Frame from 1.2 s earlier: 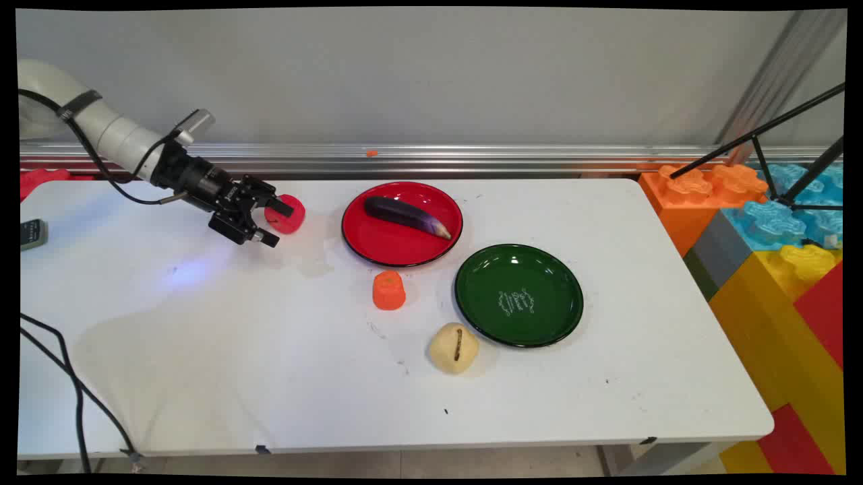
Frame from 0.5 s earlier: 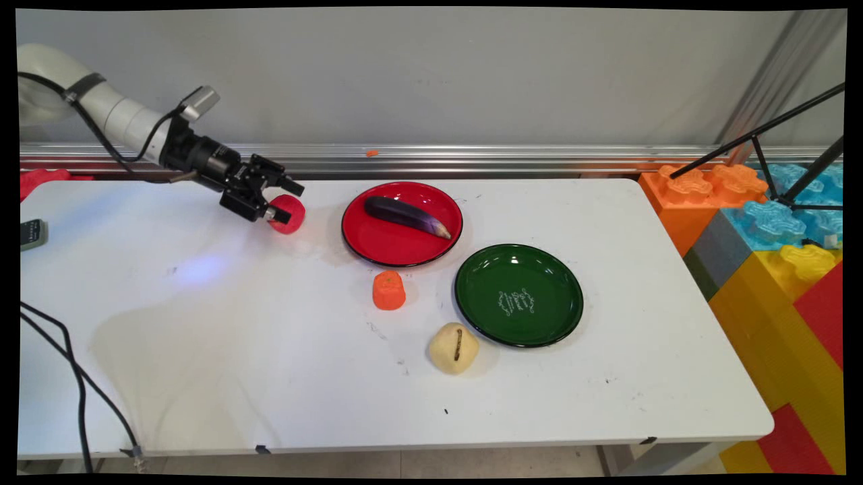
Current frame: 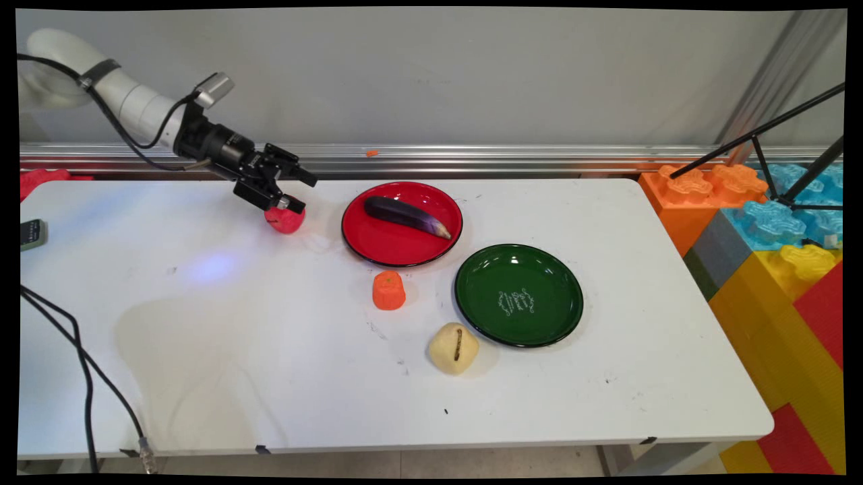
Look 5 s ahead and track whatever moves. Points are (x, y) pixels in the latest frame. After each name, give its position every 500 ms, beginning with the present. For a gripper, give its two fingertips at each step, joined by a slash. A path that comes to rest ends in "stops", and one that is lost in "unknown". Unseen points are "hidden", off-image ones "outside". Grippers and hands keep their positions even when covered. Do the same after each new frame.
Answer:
black robot gripper: (303, 209)/(316, 182) (319, 215)/(334, 185) (345, 213)/(360, 182) (372, 204)/(386, 173) (386, 203)/(399, 173) (386, 212)/(402, 182) (386, 220)/(403, 192) (391, 220)/(401, 200) (394, 216)/(401, 201) (390, 214)/(397, 199) (373, 226)/(381, 210)

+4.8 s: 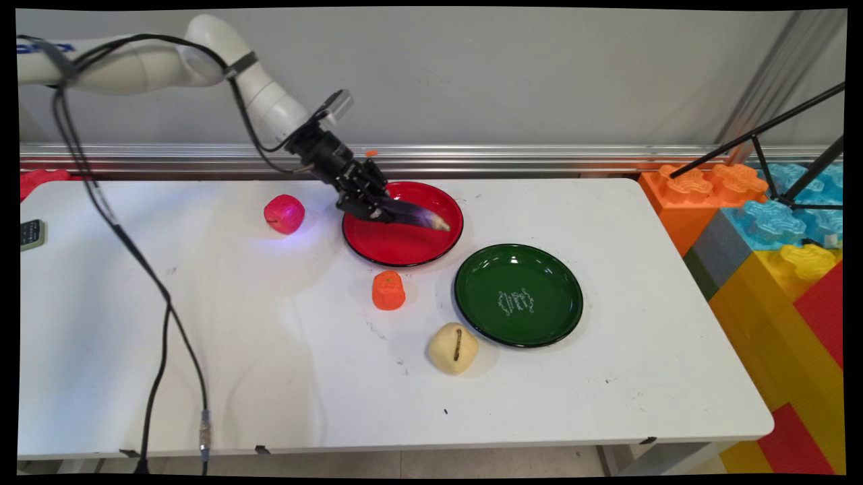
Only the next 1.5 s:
purple eggplant: (401, 212) (379, 237) (358, 266) (341, 288)
black robot gripper: (382, 217)/(390, 201) (359, 241)/(368, 225) (336, 270)/(347, 253) (320, 292)/(332, 275)

